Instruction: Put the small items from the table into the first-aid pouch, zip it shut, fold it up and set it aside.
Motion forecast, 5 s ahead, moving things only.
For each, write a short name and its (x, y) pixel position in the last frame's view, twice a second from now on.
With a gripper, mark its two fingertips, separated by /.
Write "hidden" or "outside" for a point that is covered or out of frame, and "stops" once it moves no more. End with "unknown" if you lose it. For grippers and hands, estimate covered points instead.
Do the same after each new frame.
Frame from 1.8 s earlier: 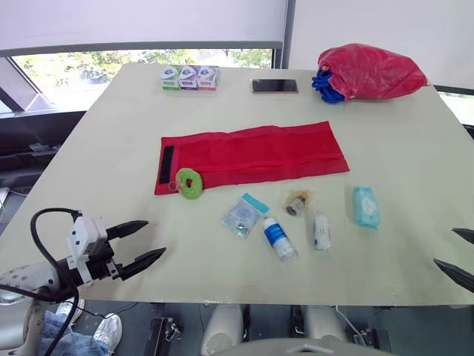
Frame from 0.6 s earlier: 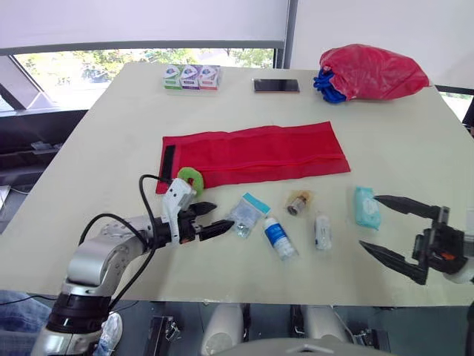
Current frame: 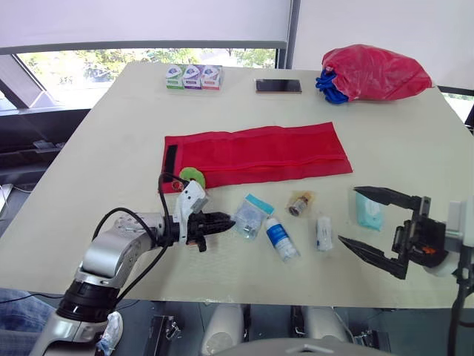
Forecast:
green donut keychain: (189, 183) (189, 183) (189, 183) (189, 183) (189, 183) (189, 183) (189, 183) (189, 183) (179, 198) (176, 199) (179, 196)
clear packet with blue header: (252, 216) (251, 204) (272, 165) (290, 160) (298, 162) (301, 165) (311, 169) (315, 170) (314, 169) (310, 169) (305, 170)
left gripper: (232, 217)/(236, 222) (233, 211)/(236, 213) (257, 174)/(259, 176) (272, 172)/(274, 175) (278, 174)/(280, 176) (276, 173)/(280, 179) (238, 153)/(254, 168) (184, 145)/(206, 157) (178, 155)/(197, 176) (184, 162)/(195, 175) (195, 166)/(198, 168)
right gripper: (353, 188)/(338, 236) (347, 185)/(330, 229) (317, 174)/(298, 191) (295, 164)/(291, 171) (289, 165)/(292, 168) (294, 169)/(296, 173) (303, 172)/(306, 178) (307, 174)/(310, 181) (306, 174)/(309, 182) (302, 174)/(305, 182) (297, 176)/(300, 183)

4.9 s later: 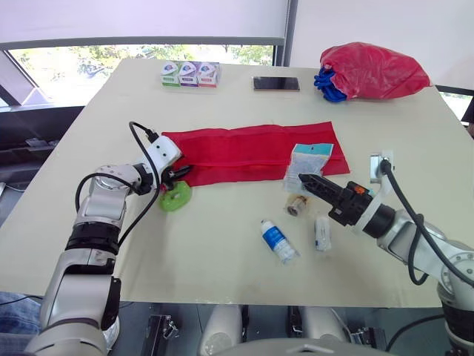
red fabric first-aid pouch: (253, 154) (279, 155) (305, 155) (323, 157) (324, 157) (320, 157) (319, 157) (318, 158) (320, 158) (323, 158) (329, 158)
green donut keychain: (175, 196) (196, 198) (218, 199) (233, 201) (237, 201) (239, 200) (249, 206) (259, 213) (260, 213) (265, 212) (278, 211)
clear packet with blue header: (307, 169) (297, 174) (288, 179) (278, 182) (273, 182) (274, 181) (275, 176) (276, 171) (275, 171) (277, 170) (283, 168)
brown vial in clear wrapper: (298, 204) (298, 204) (298, 204) (298, 204) hidden hidden hidden (289, 201) (286, 199) (287, 198) (292, 200)
left gripper: (190, 166)/(193, 168) (217, 166)/(220, 168) (245, 165)/(247, 168) (264, 165)/(266, 168) (268, 165)/(270, 168) (269, 165)/(271, 169) (268, 169)/(270, 172) (267, 173)/(270, 176) (274, 171)/(276, 174) (279, 169)/(281, 173) (282, 168)/(284, 171)
right gripper: (298, 175)/(302, 182) (289, 179)/(292, 186) (280, 183)/(283, 189) (271, 183)/(274, 189) (267, 181)/(270, 187) (269, 181)/(272, 186) (271, 175)/(271, 180) (273, 170)/(271, 174) (273, 171)/(271, 176) (275, 171)/(273, 176) (281, 170)/(279, 174)

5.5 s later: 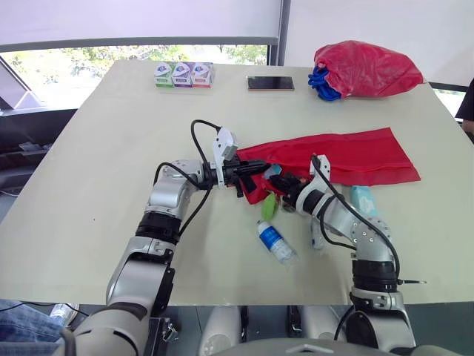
red fabric first-aid pouch: (328, 162) (328, 162) (328, 162) (325, 161) (318, 159) (315, 162) (291, 162) (277, 162) stops
green donut keychain: (270, 207) (269, 207) (266, 207) (262, 206) (258, 205) (253, 208) (224, 197) (208, 190) (212, 189) stops
clear packet with blue header: (270, 169) (271, 169) (270, 170) (266, 168) (256, 160) (250, 165) (227, 158) (214, 154) (217, 154) hidden hidden
left gripper: (268, 162)/(271, 165) (268, 163)/(271, 166) (268, 164)/(271, 167) (268, 165)/(270, 168) (268, 168)/(270, 171) (255, 176)/(257, 179) (226, 166)/(228, 172) (223, 154)/(227, 169) (255, 144)/(261, 172) (267, 151)/(273, 172) (270, 159)/(273, 162)
right gripper: (272, 175)/(268, 179) (274, 173)/(271, 177) (276, 177)/(273, 180) (277, 180)/(275, 183) (261, 171)/(259, 176) (285, 171)/(282, 174) (345, 173)/(328, 192) (385, 177)/(358, 206) (394, 182)/(365, 211) (396, 178)/(364, 208) (386, 181)/(356, 213)

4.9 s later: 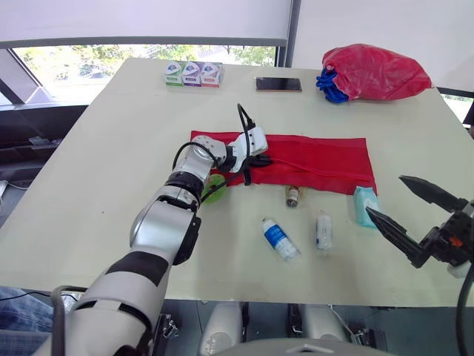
white bottle with blue label: (278, 241) (278, 241) (278, 241) (278, 241) (281, 240) (278, 241) (278, 230) (296, 179) (300, 168) (297, 169) (295, 169)
left gripper: (270, 158)/(273, 162) (270, 161)/(273, 165) (270, 163)/(273, 167) (271, 164)/(274, 168) (270, 150)/(273, 154) (269, 148)/(271, 151) (268, 152)/(271, 155) (268, 152)/(271, 155) (272, 153)/(275, 156) stops
right gripper: (398, 177)/(366, 207) (338, 200)/(318, 239) (362, 199)/(352, 245) (354, 204)/(344, 249) (307, 216)/(294, 254) (295, 229)/(286, 252) (299, 227)/(296, 232) (314, 184)/(312, 188) (319, 170)/(313, 179) (326, 165)/(307, 187) (313, 155)/(301, 177)

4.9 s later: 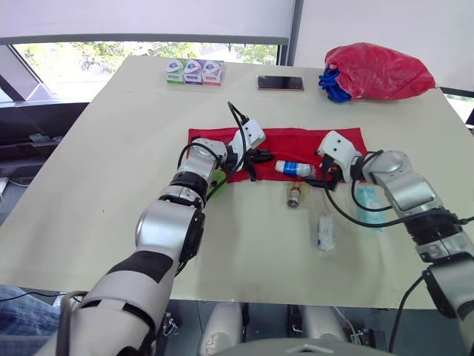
green donut keychain: (213, 183) (213, 183) (216, 185) (225, 190) (232, 193) (230, 194) (227, 194) (226, 194) (225, 193) (221, 192) (216, 190)
white bottle with blue label: (295, 169) (295, 169) (292, 170) (283, 160) (276, 152) (275, 152) (276, 155) (276, 155) (271, 150) (268, 149) (267, 150)
left gripper: (272, 154)/(275, 156) (272, 154)/(275, 156) (275, 153)/(277, 156) (281, 152)/(284, 156) (285, 150)/(288, 153) (284, 150)/(286, 154) (283, 154)/(286, 157) (283, 155)/(286, 158) (282, 153)/(284, 156) (278, 153)/(280, 156) (273, 154)/(276, 157)
right gripper: (315, 153)/(301, 178) (307, 164)/(301, 174) (300, 169)/(297, 175) (288, 163)/(285, 167) (278, 159)/(274, 164) (277, 158)/(274, 163) (289, 166)/(287, 170) (290, 168)/(288, 171) (276, 159)/(274, 163) (334, 171)/(327, 188) (409, 188)/(397, 221)

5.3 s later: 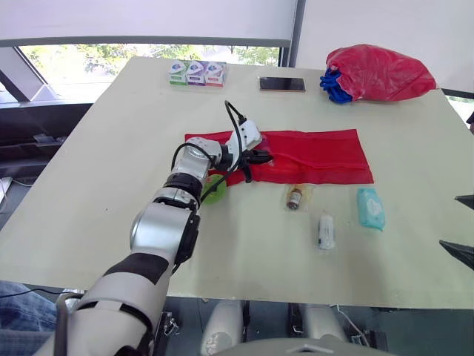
red fabric first-aid pouch: (278, 158) (281, 158) (283, 159) (284, 159) stops
green donut keychain: (213, 189) (215, 190) (217, 191) (218, 192) (220, 192) (223, 193) stops
white bottle with blue label: (266, 150) (269, 151) (271, 151) (272, 152) (273, 152) (276, 152) (278, 152) hidden hidden hidden hidden
wrapped white bandage roll: (324, 232) (324, 232) (323, 227) (322, 218) (320, 200) (309, 180) (298, 166) (290, 153) (286, 147) (287, 151) (288, 153)
left gripper: (270, 154)/(273, 158) (274, 156)/(277, 160) (276, 157)/(279, 160) (277, 157)/(280, 161) (279, 157)/(282, 161) (282, 157)/(285, 161) stops
right gripper: (455, 198)/(439, 241) (384, 218)/(362, 250) (350, 226)/(331, 247) (341, 225)/(331, 237) (334, 215)/(330, 218) (323, 189)/(319, 194) (308, 173)/(305, 177) (294, 161)/(291, 166) (289, 155)/(282, 163) (309, 160)/(288, 182) (365, 171)/(347, 204)

